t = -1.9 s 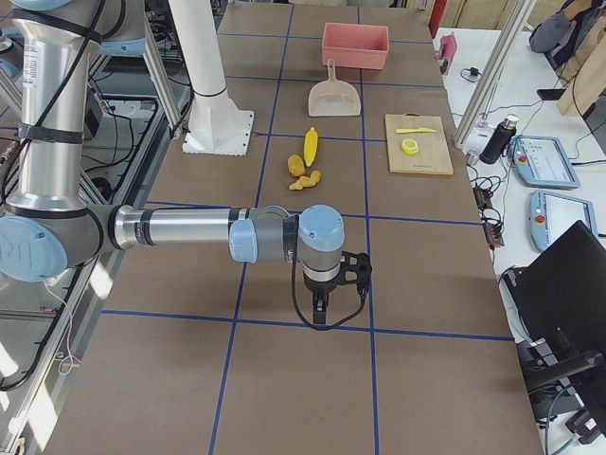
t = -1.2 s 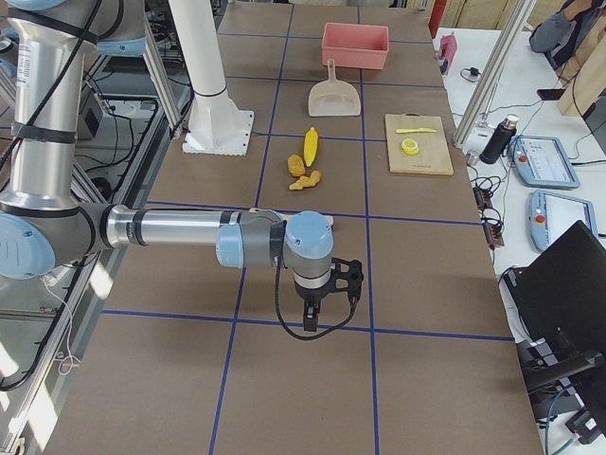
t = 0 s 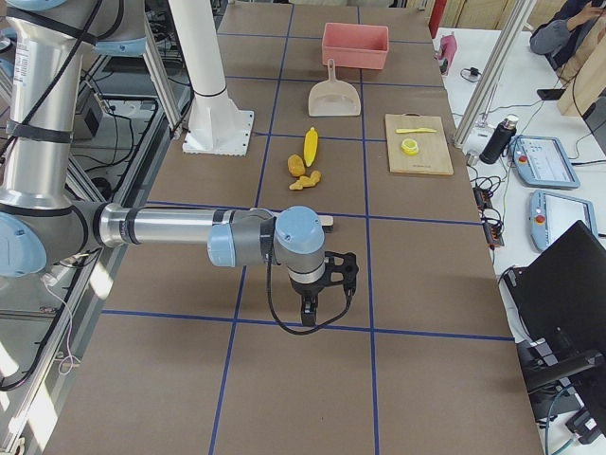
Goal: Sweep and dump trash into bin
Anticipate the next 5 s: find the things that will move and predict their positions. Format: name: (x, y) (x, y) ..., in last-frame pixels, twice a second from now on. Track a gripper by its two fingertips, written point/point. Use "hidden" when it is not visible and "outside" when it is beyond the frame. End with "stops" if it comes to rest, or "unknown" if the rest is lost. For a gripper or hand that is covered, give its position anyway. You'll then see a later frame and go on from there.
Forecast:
robot's left gripper: outside outside outside outside outside (341, 1)/(329, 9) (345, 19)/(328, 24) (348, 41)/(330, 43) (340, 61)/(321, 61) (338, 64)/(320, 65) (341, 70)/(323, 70)
robot's right gripper: (314, 285)/(312, 319) (312, 273)/(310, 306) (306, 245)/(302, 275) (289, 212)/(283, 238) (277, 199)/(271, 222) (277, 202)/(271, 224) (272, 210)/(267, 228) (268, 215)/(265, 226) (269, 213)/(266, 224) stops

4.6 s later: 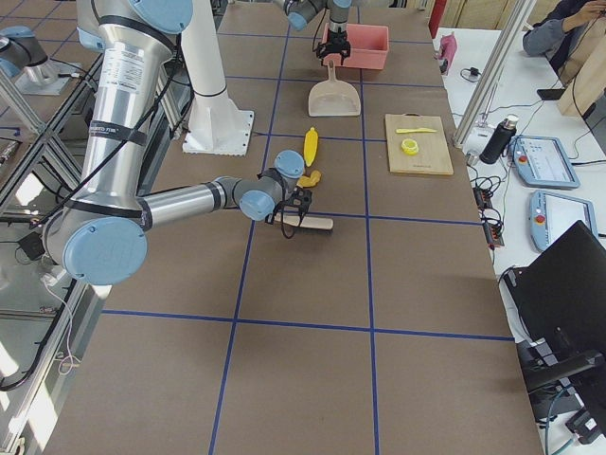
beige hand brush: (295, 220) (295, 210) (294, 201) (291, 194) (281, 193) (271, 192) (266, 189) (263, 187) (259, 184) (267, 183) (269, 182)
beige dustpan: (334, 96) (334, 96) (334, 96) (335, 96) (336, 99) (337, 101) (329, 106) (320, 111) (311, 117) stops
robot's left gripper: (339, 66)/(321, 66) (341, 70)/(323, 71) (340, 73)/(323, 73) (332, 75)/(329, 75) (331, 73)/(331, 73) (334, 74)/(334, 74) (323, 85)/(323, 85) (315, 90)/(315, 90) stops
robot's right gripper: (270, 214)/(268, 222) (270, 213)/(268, 219) (269, 198)/(267, 204) (263, 185)/(262, 192) (251, 184)/(250, 191) (240, 182)/(238, 189) (235, 177)/(233, 184) (232, 166)/(229, 173) (230, 167)/(228, 173) (239, 172)/(236, 178) (240, 175)/(238, 181)

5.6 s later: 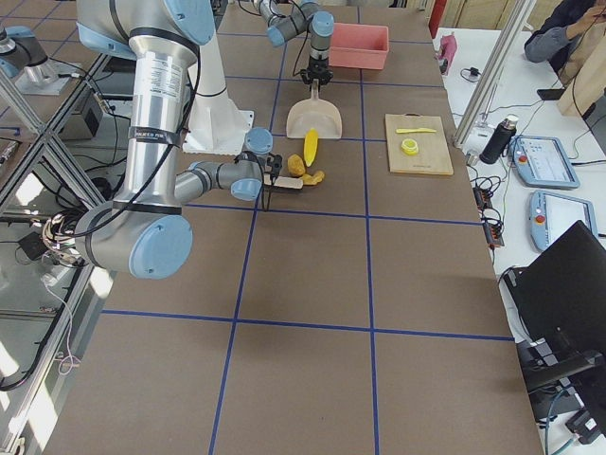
beige hand brush: (269, 181) (274, 168) (279, 154) (279, 141) (284, 135) (291, 151) (296, 174) (295, 177) (297, 170) (299, 160) (298, 150)
yellow corn cob: (311, 147) (314, 146) (318, 146) (318, 146) (317, 146) (317, 146) (317, 146) (317, 146) (317, 144) (319, 142) (323, 140)
brown potato: (296, 166) (297, 157) (297, 148) (297, 145) (296, 144) (297, 143) (299, 142) (299, 142) hidden hidden hidden
tan ginger root: (311, 179) (314, 176) (317, 172) (317, 172) (316, 172) (316, 171) (316, 171) (316, 169) (314, 162) (312, 153) (309, 144)
robot's right gripper: (244, 173)/(243, 179) (251, 161)/(250, 168) (254, 146)/(253, 152) (254, 132)/(253, 138) (259, 126)/(258, 132) (271, 138)/(270, 144) (272, 171)/(271, 177) (268, 178)/(267, 184) (272, 168)/(272, 174) (278, 151)/(278, 156) (276, 143)/(276, 149)

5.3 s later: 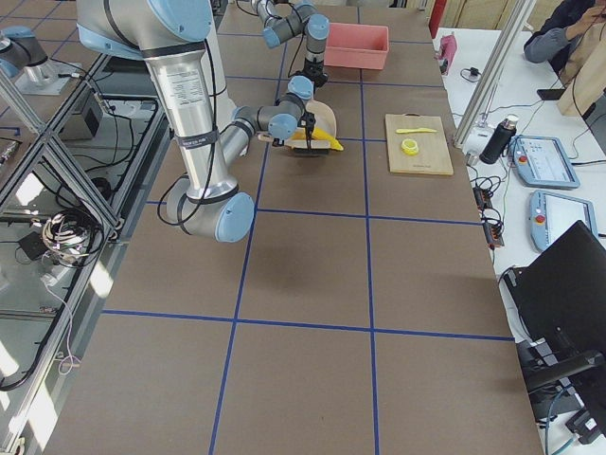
beige hand brush: (297, 144) (294, 137) (291, 130) (288, 123) (298, 130) (308, 137) (320, 145) (334, 158) (349, 171) (341, 199) (330, 229)
beige dustpan: (309, 118) (309, 118) (309, 118) (309, 118) (310, 116) (311, 115) (316, 110) (330, 92) (344, 75) (347, 53) (348, 31)
yellow corn cob: (325, 138) (326, 136) (327, 133) (329, 131) (329, 129) (330, 128) (335, 120) (349, 98) (362, 75) (363, 53) (362, 30)
brown potato: (297, 135) (298, 129) (299, 123) (299, 118) hidden hidden hidden hidden (330, 76) (331, 56) (333, 33)
tan ginger root: (307, 138) (308, 132) (309, 126) (310, 120) (311, 122) (312, 124) (316, 120) (328, 103) (339, 85) (342, 63) (342, 39)
robot's left gripper: (308, 93)/(308, 93) (308, 93)/(308, 93) (308, 93)/(308, 93) (308, 93)/(308, 93) (308, 92)/(308, 92) (308, 91)/(308, 91) (310, 92)/(310, 92) (315, 81)/(315, 81) (327, 62)/(326, 62) (336, 33)/(335, 33) (331, 9)/(331, 9)
robot's right gripper: (275, 140)/(274, 146) (271, 131)/(270, 137) (268, 124)/(267, 129) (267, 118)/(266, 123) (268, 120)/(267, 125) (277, 127)/(276, 133) (295, 142)/(295, 147) (308, 152)/(308, 158) (324, 166)/(324, 172) (312, 214)/(312, 221) (297, 237)/(296, 244)

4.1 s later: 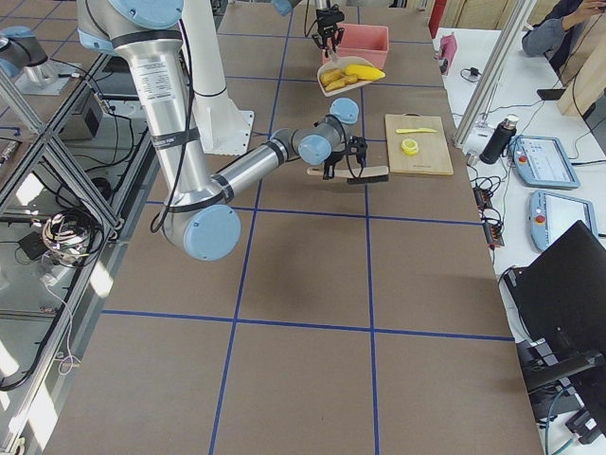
beige hand brush: (351, 173) (340, 203) (328, 233) (320, 247) (315, 249) (310, 251) stops
beige dustpan: (346, 72) (347, 50) (348, 28) (347, 16) (344, 12) (341, 8) (343, 6) (345, 5) (345, 6) (346, 7) (351, 6)
yellow corn cob: (365, 72) (363, 50) (361, 27) (359, 15) (355, 11) (352, 7) (354, 5) (356, 11) (358, 26) (359, 41) (361, 44)
brown potato: (330, 76) (332, 53) (333, 29) (332, 17) (329, 12) (326, 8) (329, 6) (330, 6) hidden hidden hidden
tan ginger root: (341, 82) (342, 59) (342, 36) (341, 23) (338, 20) (336, 16) (338, 14) (340, 13) hidden hidden hidden
robot's left gripper: (329, 59)/(328, 59) (335, 28)/(335, 28) (331, 7)/(331, 7) outside outside outside outside outside outside outside outside
robot's right gripper: (325, 171)/(325, 177) (309, 220)/(308, 227) (296, 238)/(296, 245) (293, 241)/(292, 248) (292, 241)/(291, 249) (295, 233)/(291, 254) (313, 245)/(309, 271) (317, 297)/(316, 328) (310, 313)/(309, 346) (317, 313)/(317, 346) (325, 304)/(327, 337)

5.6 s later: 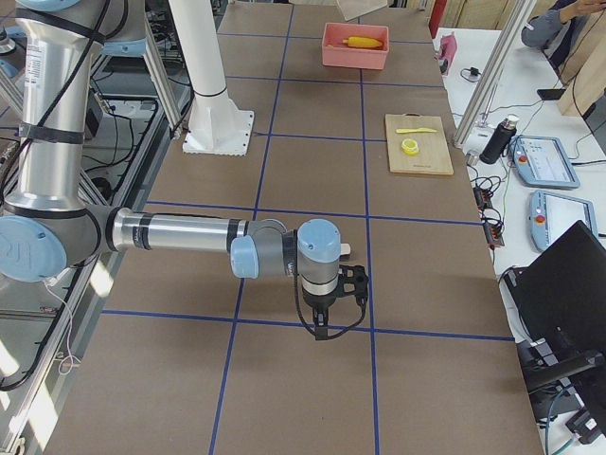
beige dustpan: (359, 3) (350, 30) (341, 57) (335, 77) (331, 90) (330, 97) (330, 100) (330, 103) stops
robot's left gripper: outside outside (345, 31)/(345, 31) (336, 62)/(336, 62) (332, 71)/(332, 71) (331, 78)/(331, 78) (331, 81)/(331, 81) (333, 82)/(329, 82) (339, 80)/(324, 79) (345, 67)/(327, 69) (364, 33)/(350, 40)
robot's right gripper: (319, 302)/(321, 335) (317, 304)/(318, 337) (316, 306)/(317, 339) (314, 310)/(314, 343) (311, 315)/(311, 348) stops

